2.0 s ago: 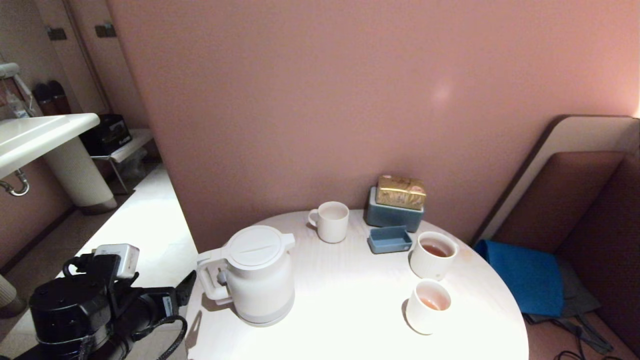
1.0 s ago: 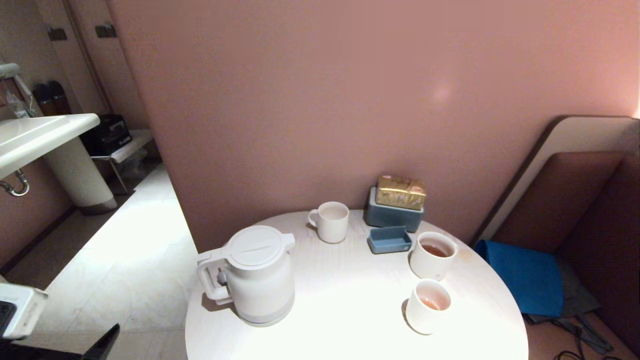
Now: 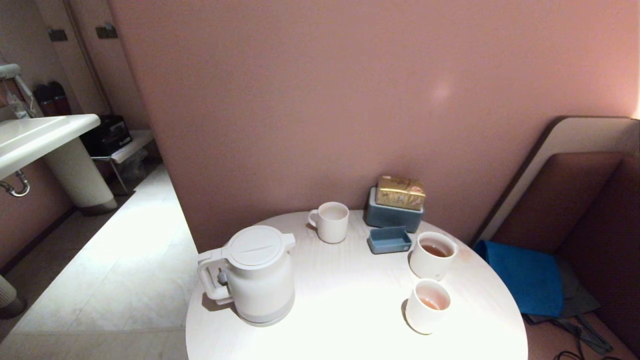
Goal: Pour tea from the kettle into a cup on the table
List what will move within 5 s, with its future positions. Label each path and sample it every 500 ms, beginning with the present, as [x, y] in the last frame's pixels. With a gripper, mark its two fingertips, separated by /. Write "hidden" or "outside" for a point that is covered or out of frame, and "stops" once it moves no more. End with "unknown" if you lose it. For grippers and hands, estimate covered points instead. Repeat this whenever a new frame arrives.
robot's right gripper: outside outside outside outside outside outside outside outside [544, 324]/[593, 288] outside/[543, 354] outside/[524, 346]

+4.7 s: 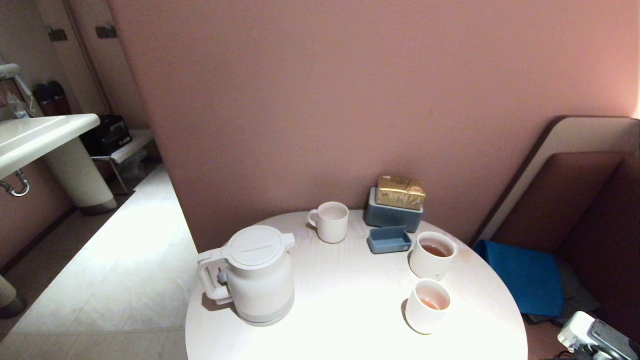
robot's right gripper: outside/[536, 357] outside/[521, 348] outside/[513, 345] outside/[498, 338] outside/[486, 341] [470, 350]/[470, 349] [468, 349]/[469, 348] [461, 340]/[462, 339] [462, 344]/[463, 344] [456, 348]/[471, 334] [437, 345]/[459, 323]

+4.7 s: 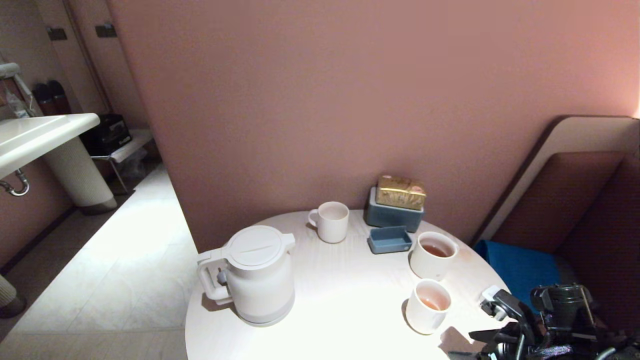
robot's right gripper: [450, 349]/[470, 330] [425, 338]/[450, 316] [420, 337]/[448, 314] [415, 327]/[444, 307] [412, 319]/[441, 301] [411, 318]/[440, 301] [411, 313]/[442, 298] [410, 310]/[441, 295] [412, 309]/[439, 296] [411, 311]/[440, 297] [412, 314]/[443, 300]

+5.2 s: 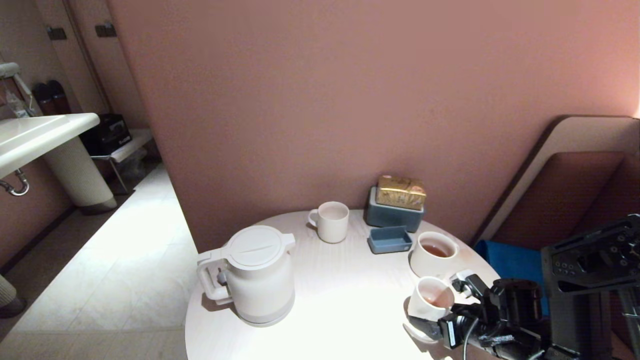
white tea cup: [430, 304] [431, 302] [430, 300] [439, 305] [480, 302] [510, 291] [510, 265] [506, 239] [497, 224] [481, 221] [474, 216]
robot's right gripper: [412, 315]/[443, 300] [415, 306]/[437, 296] [413, 306]/[435, 296] [422, 309]/[444, 299] [461, 314]/[486, 306] [489, 293]/[517, 288] [489, 270]/[517, 265] [489, 239]/[516, 237] [478, 225]/[504, 221] [466, 229]/[491, 221] [462, 221]/[486, 210]

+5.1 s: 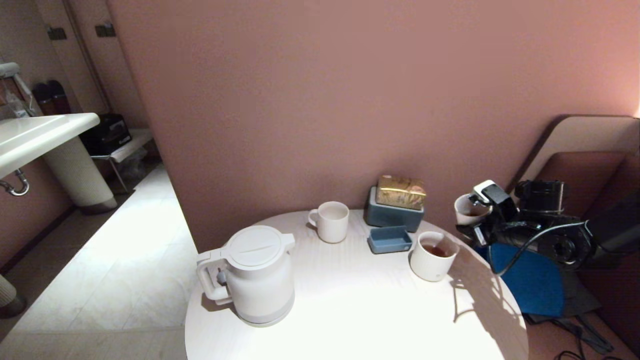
white tea cup: [473, 215] [469, 214] [466, 215] [462, 216] [459, 217] [459, 216] [458, 216] [458, 215] [456, 212] [453, 208] [454, 205]
robot's right gripper: [462, 222]/[485, 210] [462, 222]/[484, 206] [457, 222]/[476, 203] [458, 224]/[475, 203] [460, 225]/[472, 202] [464, 222]/[471, 197] [465, 220]/[470, 195] [467, 216]/[469, 191] [466, 215]/[464, 190] [466, 210]/[460, 186] [467, 206]/[459, 183]

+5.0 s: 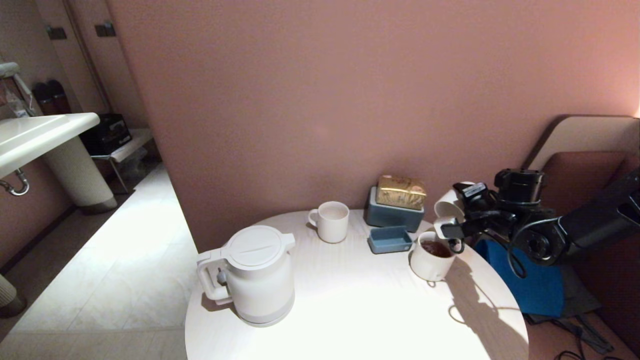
white tea cup: [454, 205] [455, 214] [457, 219] [459, 215] [458, 228] [457, 267] [450, 292] [439, 300] [434, 302] [429, 304] [428, 305]
robot's right gripper: [467, 206]/[459, 183] [462, 215]/[461, 189] [453, 232]/[468, 209] [443, 215]/[466, 204] [440, 232]/[464, 226] [440, 272]/[464, 264] [433, 303]/[456, 291] [420, 310]/[443, 297] [414, 309]/[437, 297] [412, 310]/[435, 298] [410, 313]/[437, 298]

